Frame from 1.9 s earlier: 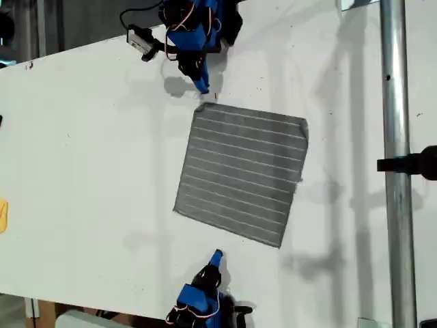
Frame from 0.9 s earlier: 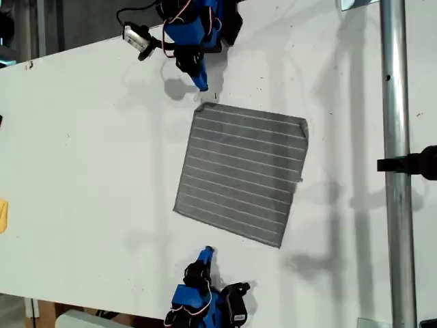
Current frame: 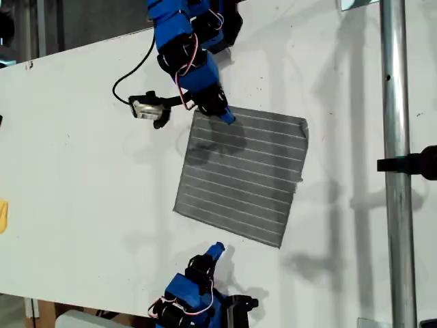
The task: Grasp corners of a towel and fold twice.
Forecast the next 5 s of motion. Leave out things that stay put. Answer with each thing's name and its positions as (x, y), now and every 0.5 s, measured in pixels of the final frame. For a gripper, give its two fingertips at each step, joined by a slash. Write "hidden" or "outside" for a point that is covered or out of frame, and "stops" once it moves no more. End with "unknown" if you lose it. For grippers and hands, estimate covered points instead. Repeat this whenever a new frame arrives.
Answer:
gray striped towel: (240, 172) (240, 172) (240, 172) (240, 171) (242, 171) (242, 171) (242, 171) (242, 171) (242, 171) (238, 170) (228, 169)
robot's left gripper: (221, 242)/(221, 242) (236, 237)/(236, 237) (237, 236)/(237, 236) (237, 236)/(237, 236) (238, 236)/(238, 236) (238, 237)/(237, 239) (255, 242)/(240, 252) (272, 235)/(258, 248) (277, 232)/(275, 234) (268, 230)/(268, 230) (235, 228)/(235, 229)
robot's right gripper: (226, 117)/(226, 117) (258, 123)/(258, 124) (277, 122)/(296, 137) (276, 115)/(291, 130) (282, 122)/(283, 123) (282, 124)/(282, 124) (281, 125)/(282, 125) (282, 125)/(282, 125) (282, 125)/(282, 125) (279, 128)/(280, 128) (247, 117)/(247, 117)

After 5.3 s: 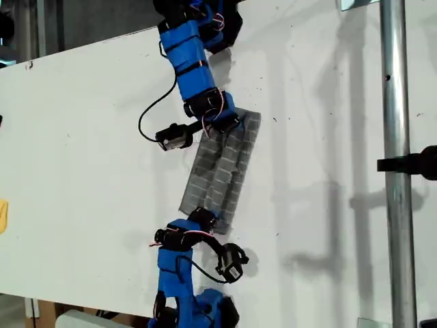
gray striped towel: (220, 169) (206, 164) (198, 163) (204, 163) stops
robot's left gripper: (217, 217)/(217, 218) (174, 201)/(173, 201) (183, 207)/(182, 207) (204, 210)/(201, 214) (199, 224)/(192, 236) (190, 248)/(186, 260) (216, 268)/(216, 272) (239, 267)/(239, 267) stops
robot's right gripper: (232, 111)/(232, 112) (193, 110)/(193, 110) (203, 108)/(203, 108) (219, 111)/(219, 111) (213, 102)/(218, 118) (200, 77)/(203, 100) (214, 53)/(207, 82) (214, 73)/(209, 103) (214, 92)/(209, 116) (221, 90)/(220, 115) (212, 112)/(210, 120)

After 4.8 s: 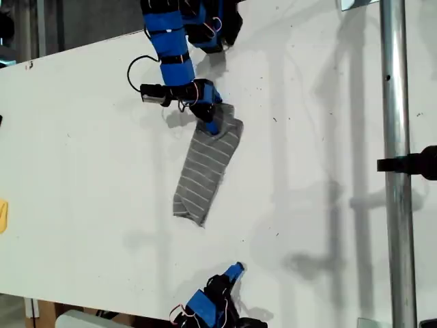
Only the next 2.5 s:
gray striped towel: (207, 163) (204, 156) (203, 119) (193, 135) stops
robot's left gripper: (240, 265)/(240, 265) (240, 265)/(240, 265) (240, 263)/(240, 263) (236, 259)/(236, 259) (232, 256)/(232, 256) (233, 257)/(233, 257)
robot's right gripper: (216, 100)/(213, 121) (206, 104)/(206, 105) (199, 95)/(199, 95) (163, 133)/(154, 144) (184, 111)/(182, 114) (206, 86)/(205, 89)

